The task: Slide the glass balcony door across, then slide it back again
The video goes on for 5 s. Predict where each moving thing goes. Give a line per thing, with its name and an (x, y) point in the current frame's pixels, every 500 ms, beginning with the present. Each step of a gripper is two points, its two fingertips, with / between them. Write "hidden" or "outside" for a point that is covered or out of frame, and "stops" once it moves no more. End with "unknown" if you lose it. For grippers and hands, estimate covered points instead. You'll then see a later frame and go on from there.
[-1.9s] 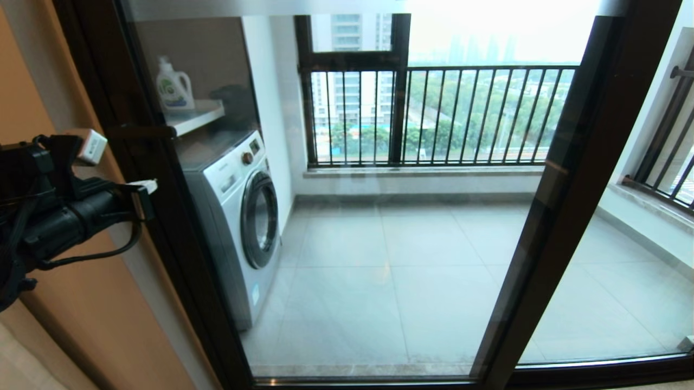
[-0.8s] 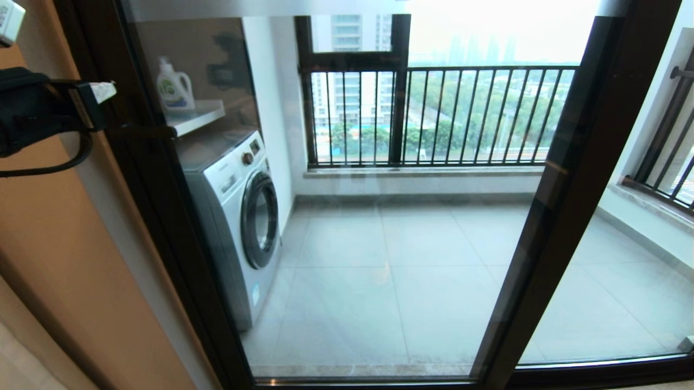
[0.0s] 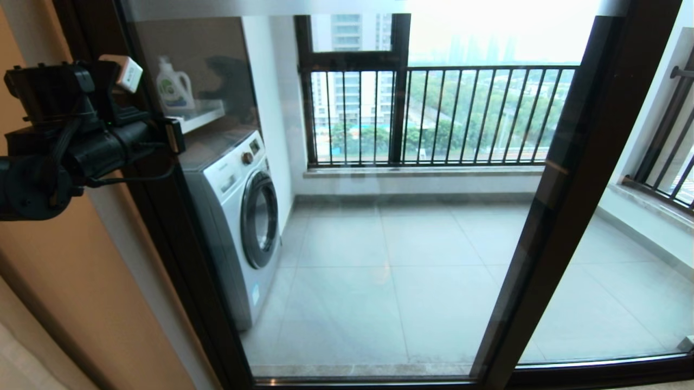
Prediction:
left gripper: (180, 121)/(175, 119) (167, 113)/(162, 111) (169, 130)/(164, 128) (175, 154)/(170, 152) (172, 160)/(167, 156) (164, 165)/(160, 161) (153, 170)/(149, 167) (151, 169)/(147, 166) (156, 163)/(152, 160) (161, 158)/(157, 155) (131, 134)/(127, 131)

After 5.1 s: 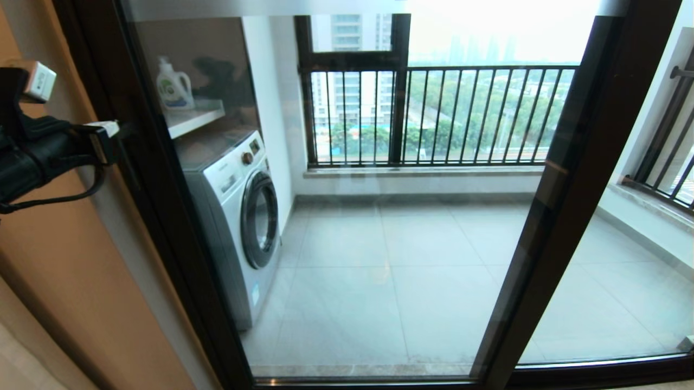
glass sliding door: (377, 177) (377, 177) (377, 177) (378, 177) (384, 177) (390, 177) (399, 177) (426, 179) (447, 182) (459, 183) (463, 183)
left gripper: (118, 126)/(114, 122) (89, 124)/(84, 121) (99, 135)/(94, 132) (107, 139)/(102, 136) (112, 138)/(108, 136) (118, 138)/(113, 136) (127, 137)/(123, 135) (164, 131)/(159, 129) (183, 120)/(177, 118) (197, 112)/(192, 110) (226, 116)/(221, 114)

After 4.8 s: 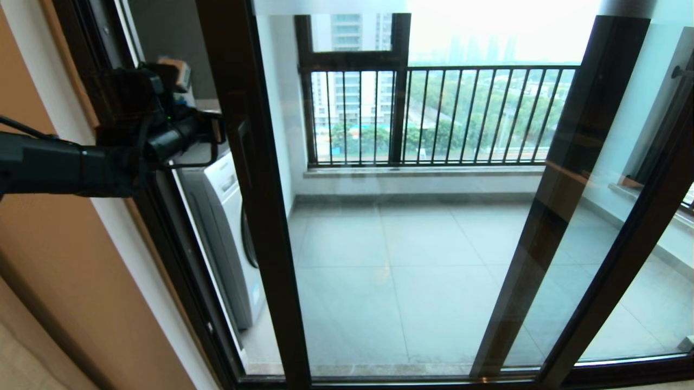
glass sliding door: (461, 183) (467, 184) (485, 187) (505, 189) (520, 192) (533, 194) (545, 196) stops
left gripper: (221, 115)/(216, 113) (233, 119)/(228, 117) (270, 120)/(265, 117) (309, 120)/(304, 118) (314, 129)/(309, 127) (288, 146)/(283, 144) (263, 163)/(257, 160) (156, 184)/(151, 178) outside outside outside

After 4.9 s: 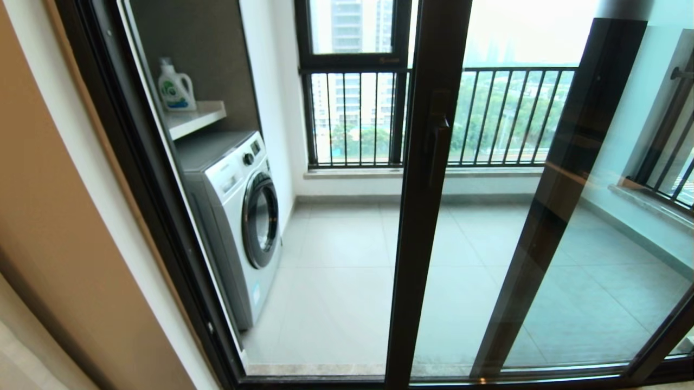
right gripper: outside outside outside outside outside outside outside (403, 156)/(409, 153) (411, 152)/(417, 149) (417, 157)/(424, 153) (433, 151)/(439, 148)

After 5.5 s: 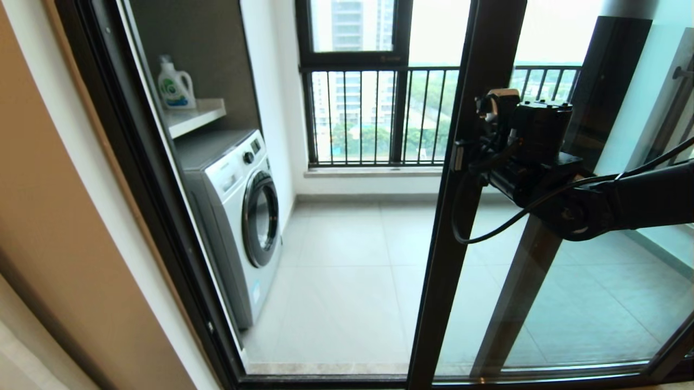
glass sliding door: (570, 202) (580, 204) (585, 205) (590, 207) (595, 208) (600, 210) (606, 212) (609, 212) (611, 213) (615, 214) (619, 215)
right gripper: (460, 145)/(466, 142) (465, 135)/(471, 132) (488, 126)/(495, 123) (504, 123)/(510, 119) (516, 121)/(523, 118) (529, 121)/(536, 117) (543, 122)/(550, 119) (552, 121)/(559, 118) (559, 122)/(566, 119) (569, 123)/(575, 120) (579, 124)/(586, 121)

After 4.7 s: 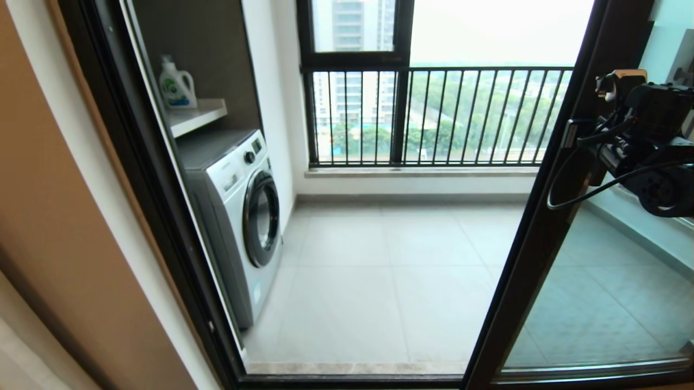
right gripper: (573, 124)/(579, 120) (582, 124)/(589, 121) (592, 125)/(599, 122) (598, 125)/(605, 122) (601, 124)/(607, 120) (595, 122)/(601, 119) (564, 120)/(570, 117) outside outside outside outside

